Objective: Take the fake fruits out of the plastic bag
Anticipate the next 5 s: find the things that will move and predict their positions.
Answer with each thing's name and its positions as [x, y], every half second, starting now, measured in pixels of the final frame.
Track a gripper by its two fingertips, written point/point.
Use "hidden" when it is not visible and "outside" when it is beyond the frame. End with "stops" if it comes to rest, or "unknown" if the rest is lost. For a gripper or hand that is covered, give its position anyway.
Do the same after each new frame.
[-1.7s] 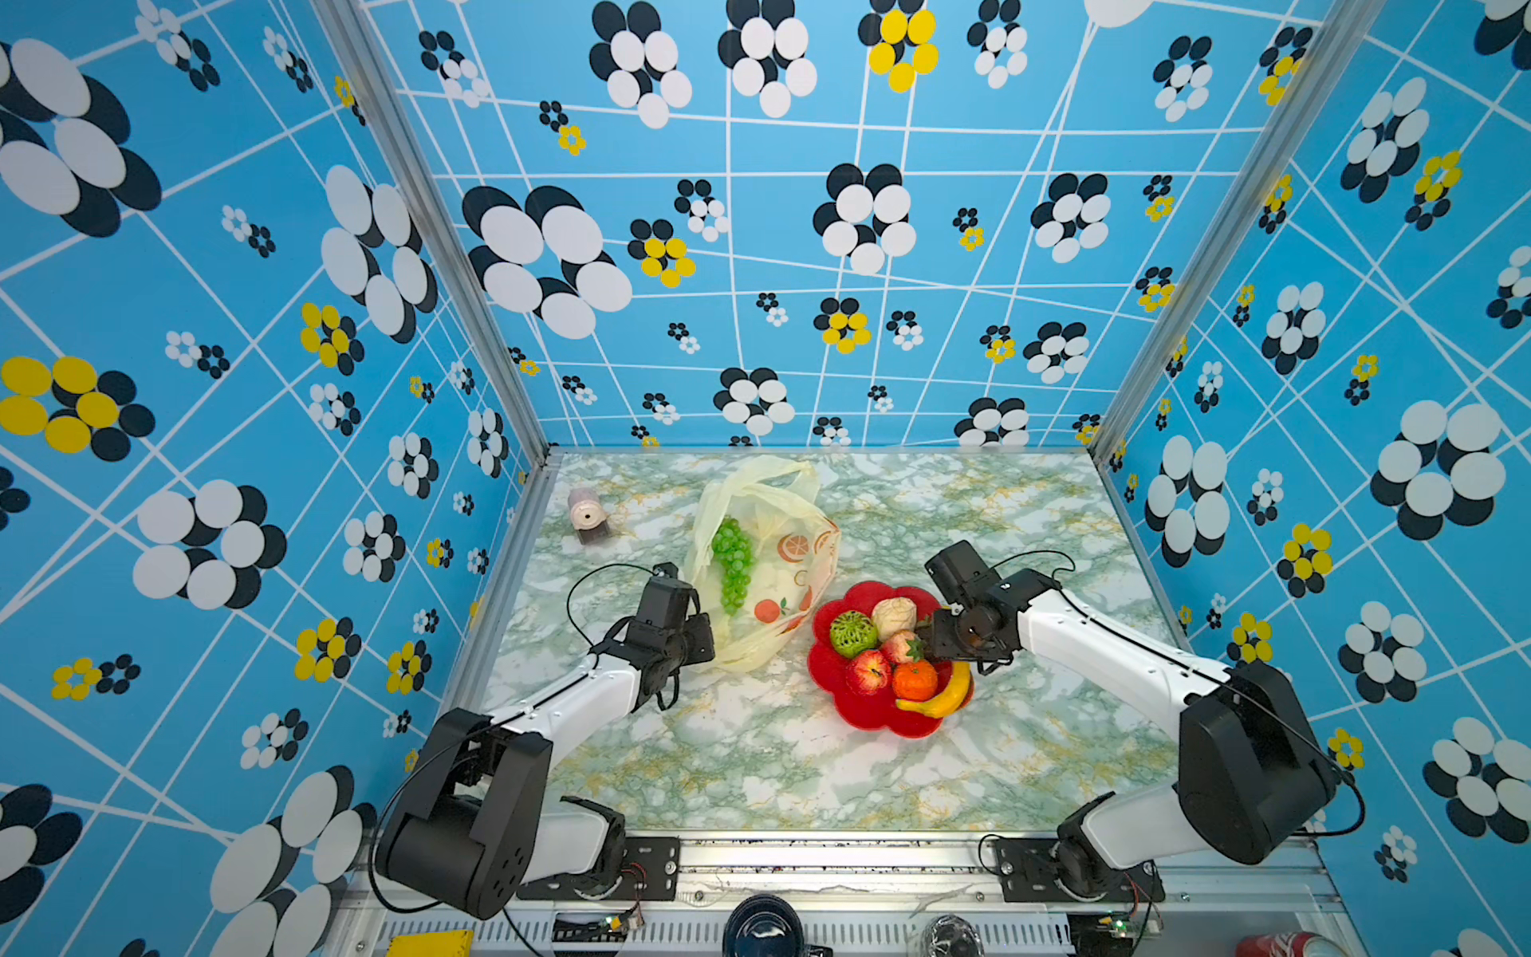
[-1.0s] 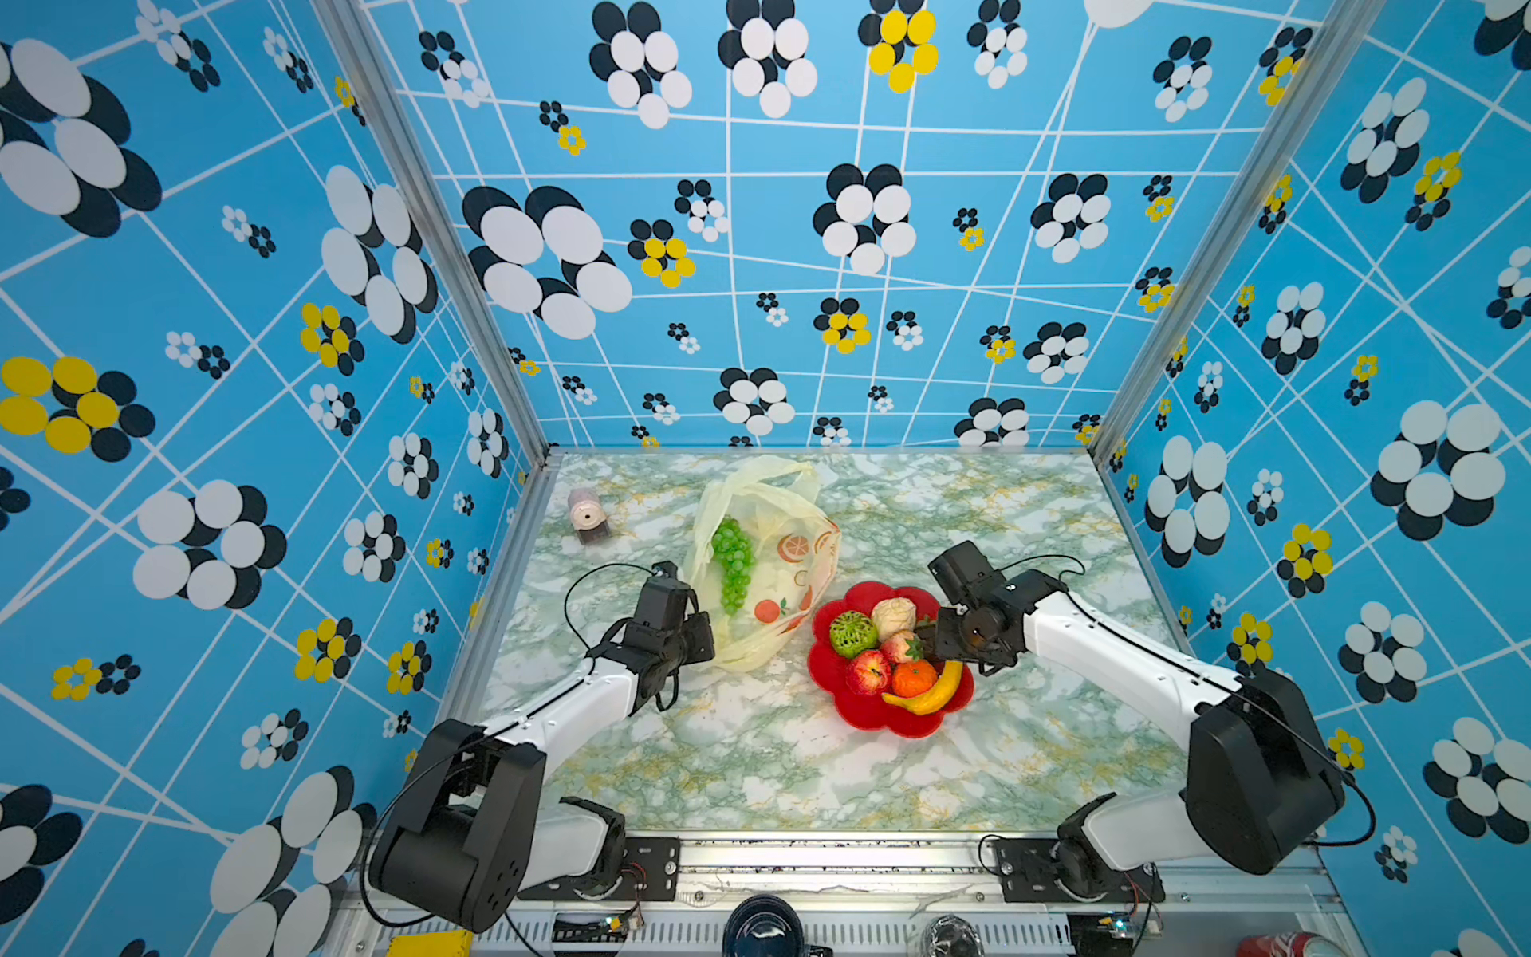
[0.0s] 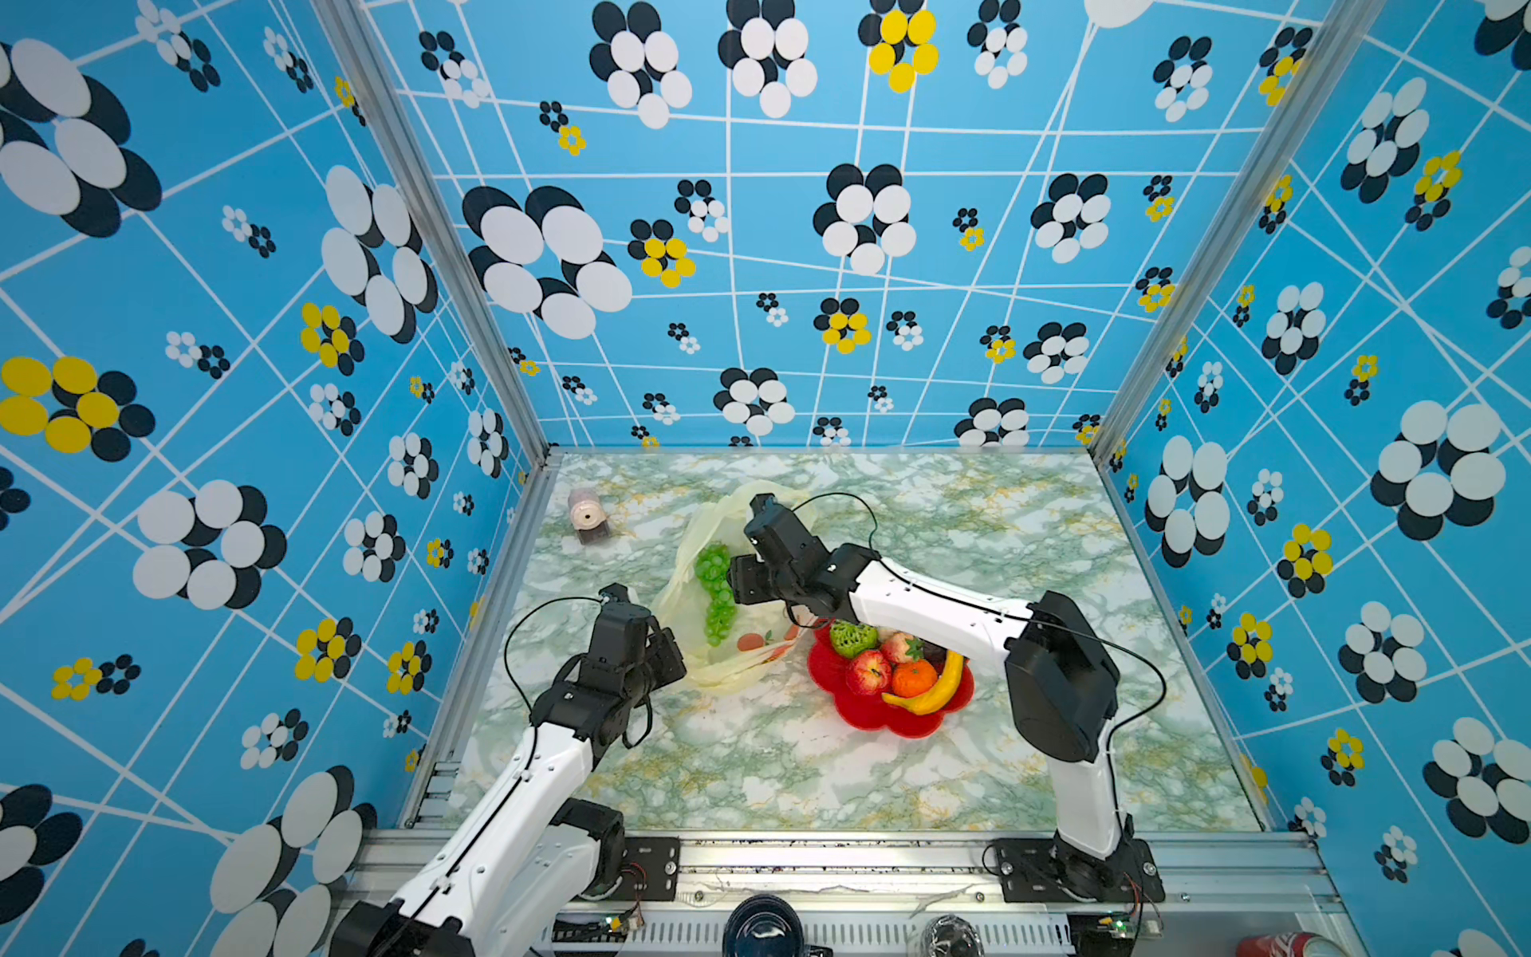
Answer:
green grape bunch: [715, 591] [712, 614] [711, 620] [711, 620] [711, 617] [708, 604] [712, 582] [750, 570] [852, 594] [896, 647] [917, 687]
left gripper: [672, 668]/[677, 672] [661, 692]/[666, 697] [659, 699]/[663, 703] [660, 699]/[665, 703] [665, 692]/[669, 697] [669, 671]/[674, 676] [670, 661]/[675, 666] [671, 653]/[676, 658] [668, 651]/[673, 656] stops
right gripper: [739, 601]/[737, 569] [707, 599]/[707, 569] [699, 594]/[702, 573] [701, 591]/[705, 576] [699, 591]/[703, 579] [696, 582]/[701, 572] [709, 566]/[714, 556] [753, 558]/[758, 548] [861, 584]/[863, 570] [909, 641]/[910, 626] [932, 683]/[933, 669]

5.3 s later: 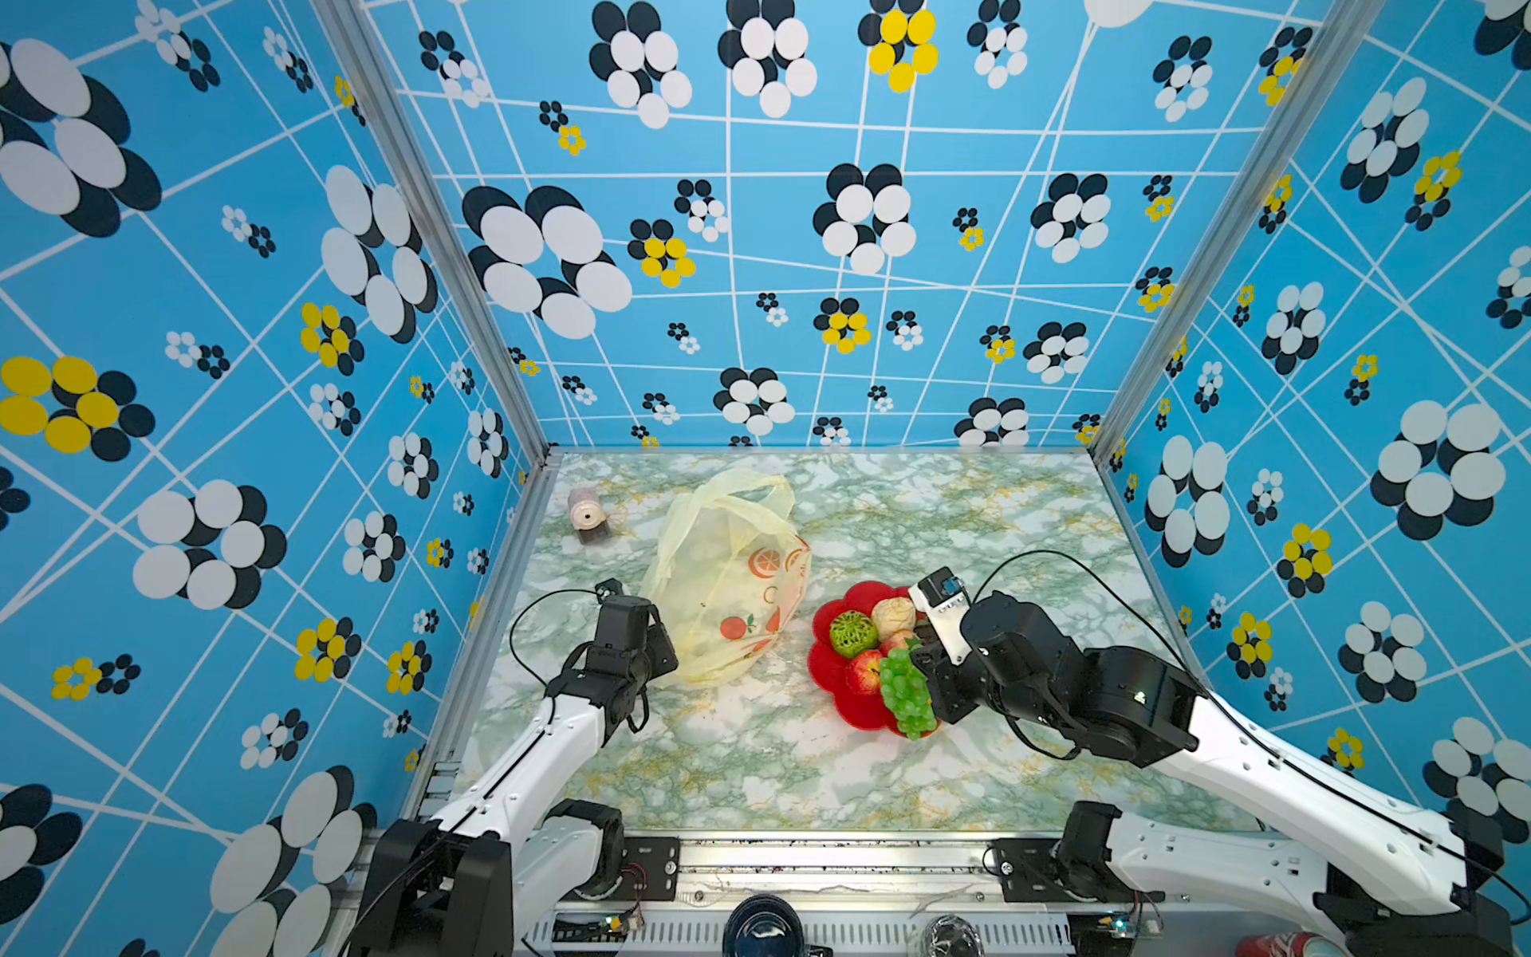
green grape bunch: [904, 691] [866, 694] [854, 687] stops
pale yellow plastic bag: [730, 577] [730, 577] [730, 577] [730, 577] [731, 577] [764, 556] [820, 528] [878, 502] stops
left gripper: [660, 658]/[665, 663] [660, 658]/[665, 663] [660, 660]/[665, 665] [662, 659]/[667, 663] [667, 658]/[672, 663] [699, 615]/[703, 620] [745, 548]/[749, 553] [789, 486]/[794, 490] [770, 486]/[792, 495] [763, 488]/[816, 486] [725, 552]/[771, 551]
right gripper: [921, 691]/[923, 677] [878, 691]/[885, 679] [847, 682]/[859, 672] [840, 668]/[864, 655] [844, 656]/[872, 640] [901, 661]/[904, 630] [951, 673]/[948, 633] [978, 682]/[990, 644] [978, 687]/[990, 648] [978, 691]/[990, 656] [948, 697]/[952, 669]

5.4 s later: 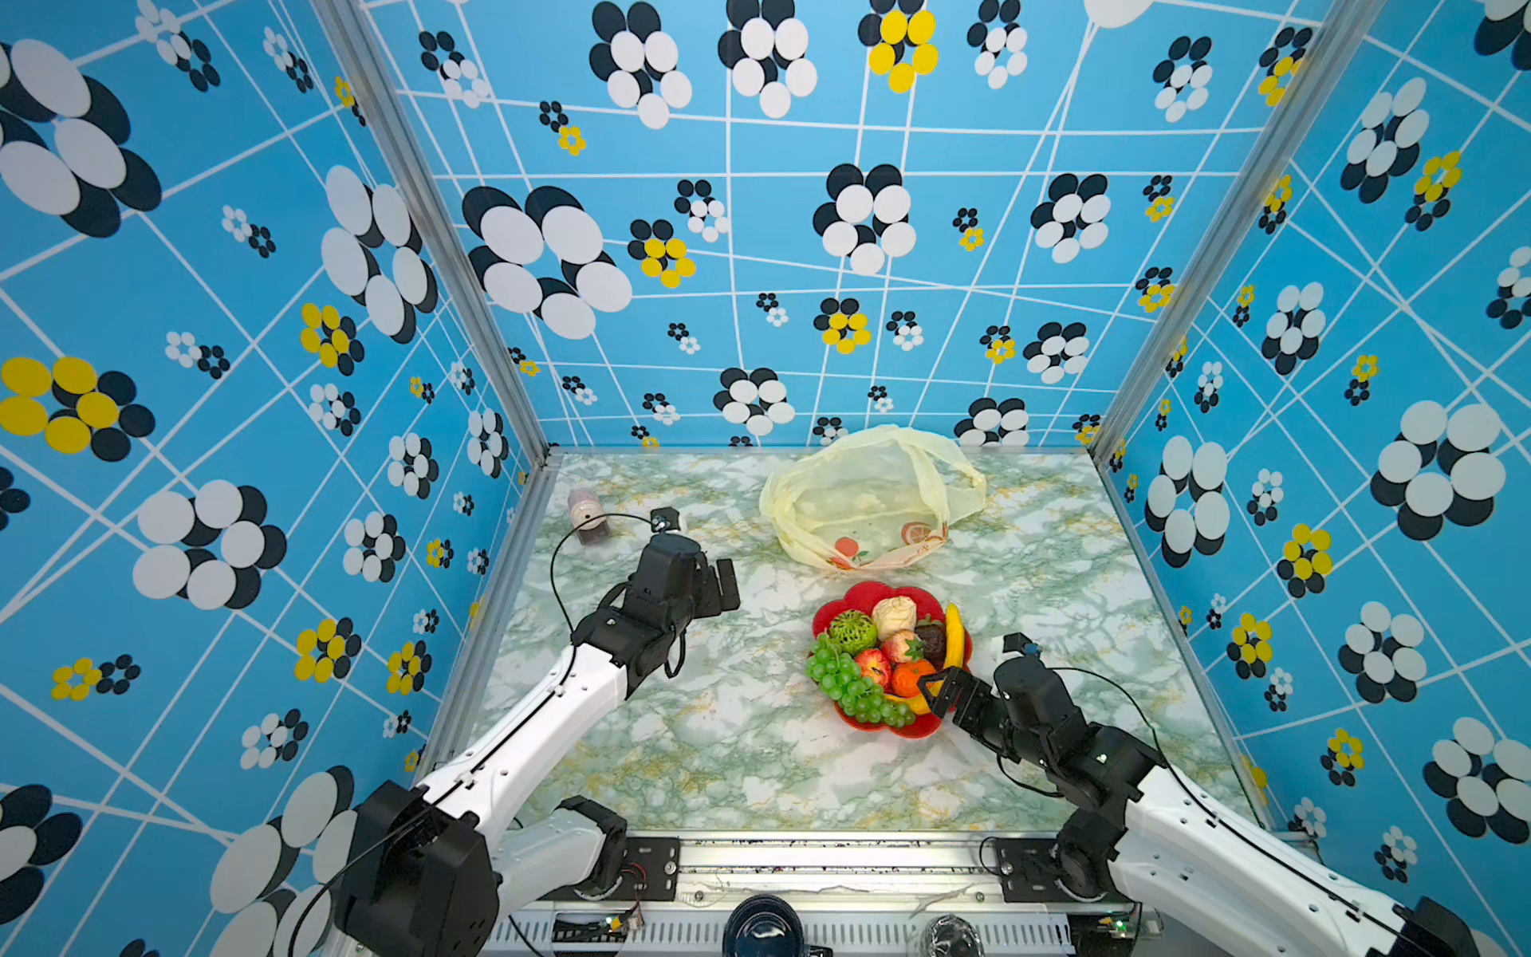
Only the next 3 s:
green grape bunch: [852, 682] [839, 676] [824, 671] [809, 665] stops
red scalloped bowl: [890, 658] [871, 649] [850, 640] [835, 634] stops
yellow banana: [945, 670] [928, 655] [905, 639] [888, 629] stops
bumpy green fruit: [852, 634] [835, 626] [812, 621] [797, 617] stops
beige fruit: [895, 615] [875, 606] [849, 599] [830, 591] stops
red apple: [871, 670] [857, 661] [836, 652] [820, 646] stops
orange fruit: [914, 679] [898, 669] [879, 656] [864, 646] stops
pink strawberry: [902, 646] [886, 636] [864, 625] [847, 617] stops
dark avocado: [931, 639] [911, 629] [888, 615] [871, 605] stops
left gripper: [694, 603]/[734, 603] [677, 619]/[721, 619] [665, 628]/[711, 628] [652, 629]/[700, 629] [607, 629]/[672, 623] [573, 634]/[653, 626] [586, 627]/[667, 624]
right gripper: [923, 701]/[921, 679] [907, 688]/[901, 667] [884, 672]/[876, 653] [883, 664]/[875, 639] [950, 648]/[954, 617] [993, 618]/[1027, 600] [995, 615]/[1057, 612]

